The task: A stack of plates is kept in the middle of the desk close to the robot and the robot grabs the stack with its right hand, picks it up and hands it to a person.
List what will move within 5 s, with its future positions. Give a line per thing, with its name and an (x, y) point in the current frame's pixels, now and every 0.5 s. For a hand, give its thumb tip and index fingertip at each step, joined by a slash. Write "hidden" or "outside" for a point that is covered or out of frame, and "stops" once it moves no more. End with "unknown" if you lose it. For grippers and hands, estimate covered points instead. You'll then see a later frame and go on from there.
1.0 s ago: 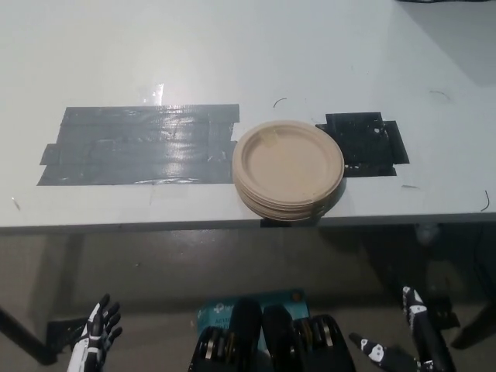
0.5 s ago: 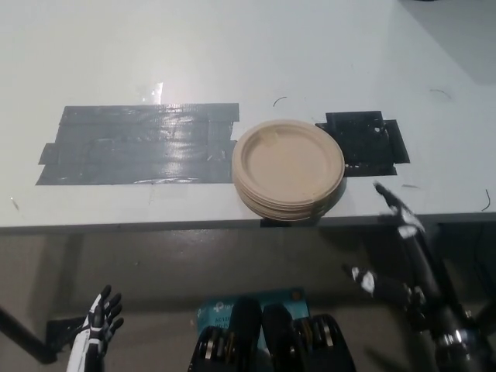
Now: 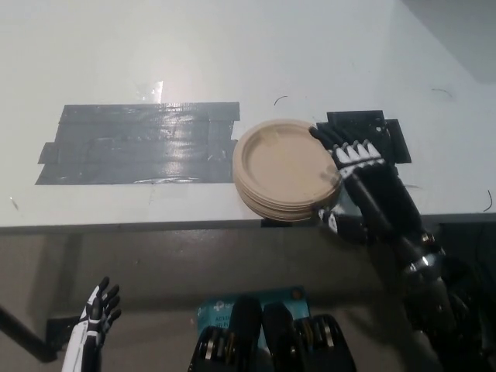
stack of beige paper plates: (288, 170) (288, 170) (288, 170) (288, 170) (288, 170) (288, 170) (288, 170) (280, 167) (272, 165) (269, 165) (256, 159)
left robot hand: (97, 298)/(106, 278) (93, 292)/(103, 272) (95, 280)/(105, 257) (98, 276)/(109, 253) (100, 273)/(111, 251) (103, 267)/(113, 246) (106, 263)/(116, 242) (109, 262)/(120, 240) (110, 257)/(121, 235) (112, 249)/(122, 226) (113, 240)/(124, 218)
right robot hand: (319, 212)/(311, 129) (344, 186)/(317, 116) (372, 199)/(346, 126) (381, 196)/(354, 122) (372, 179)/(343, 101) (358, 182)/(328, 107) (346, 192)/(314, 122) (332, 193)/(299, 126) (321, 193)/(292, 133) (318, 194)/(291, 141) (308, 184)/(282, 150)

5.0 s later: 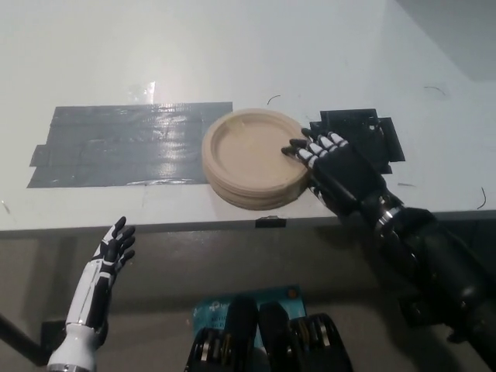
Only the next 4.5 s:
stack of beige paper plates: (256, 159) (251, 140) (260, 119) (268, 62) (284, 42) (288, 57) (274, 21) hidden hidden hidden
left robot hand: (113, 240)/(124, 218) (119, 228)/(129, 206) (123, 224)/(132, 201) (124, 226)/(131, 205) (122, 236)/(130, 213) (120, 248)/(128, 226) stops
right robot hand: (308, 184)/(282, 150) (301, 164)/(278, 135) (304, 152)/(289, 120) (313, 103)/(308, 62) (332, 86)/(328, 42) (326, 93)/(323, 55) (304, 66)/(301, 20) (284, 104)/(286, 22) (288, 129)/(296, 33) (325, 215)/(365, 136)
human hand: outside outside outside outside outside (277, 41)/(236, 67) (265, 5)/(229, 29) outside outside outside

